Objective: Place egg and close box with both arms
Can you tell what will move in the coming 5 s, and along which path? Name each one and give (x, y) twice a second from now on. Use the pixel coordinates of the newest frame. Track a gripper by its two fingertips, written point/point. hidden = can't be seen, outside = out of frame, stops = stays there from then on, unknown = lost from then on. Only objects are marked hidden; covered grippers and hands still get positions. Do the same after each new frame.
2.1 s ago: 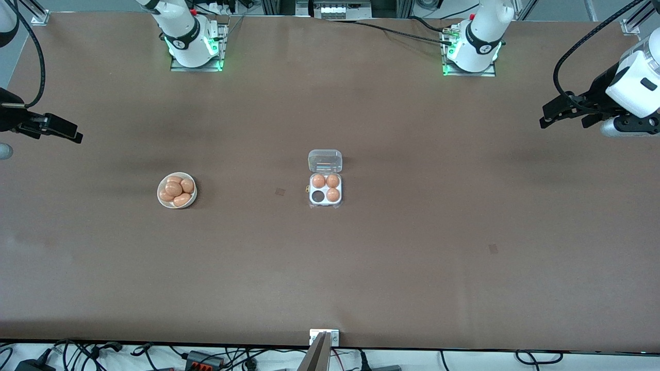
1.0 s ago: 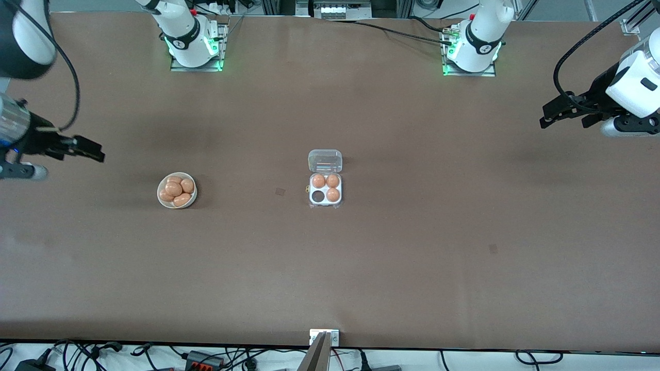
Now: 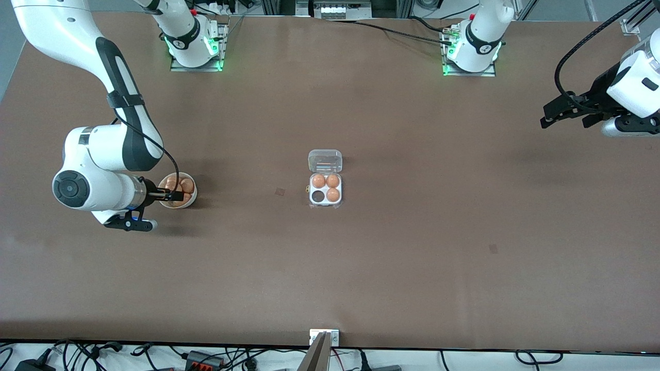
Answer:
brown egg: (173, 190) (173, 190) (173, 190) (173, 190) (176, 199) (225, 206) (291, 206) (319, 194) stops
robot's right gripper: (151, 193)/(179, 196) (155, 189)/(182, 192) (157, 187)/(183, 190) (164, 187)/(182, 189) (165, 196)/(179, 197) (212, 208)/(227, 206) (279, 208)/(294, 206) (307, 190)/(321, 189) (309, 188)/(323, 188) (305, 191)/(327, 190) (246, 204)/(278, 208)

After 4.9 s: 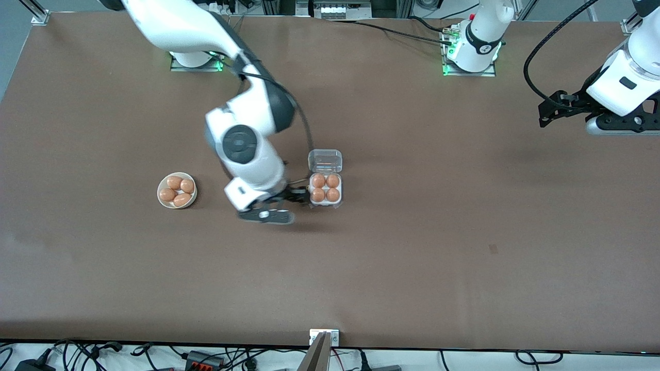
robot's left gripper: (542, 124)/(585, 123) (538, 113)/(580, 113) (529, 116)/(569, 117) (505, 105)/(522, 108) (442, 91)/(442, 91) (389, 102)/(389, 102) (350, 114)/(351, 114) (337, 130)/(338, 130) (329, 148)/(329, 148) (323, 168)/(323, 168) (329, 167)/(329, 167)
robot's right gripper: (272, 201)/(303, 203) (167, 204)/(201, 210) (96, 197)/(132, 205) (25, 178)/(66, 184) (38, 162)/(77, 166) (43, 155)/(81, 159) stops

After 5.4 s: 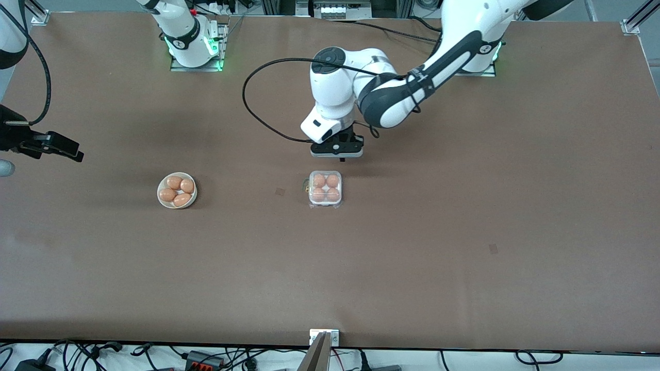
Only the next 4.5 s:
robot's left gripper: (343, 159)/(343, 159) (378, 155)/(379, 155) (420, 157)/(425, 160) (450, 164)/(472, 176) (479, 145)/(518, 158) (517, 135)/(554, 139) (534, 146)/(573, 146) (550, 139)/(593, 139) (551, 141)/(592, 141) (548, 136)/(591, 138)

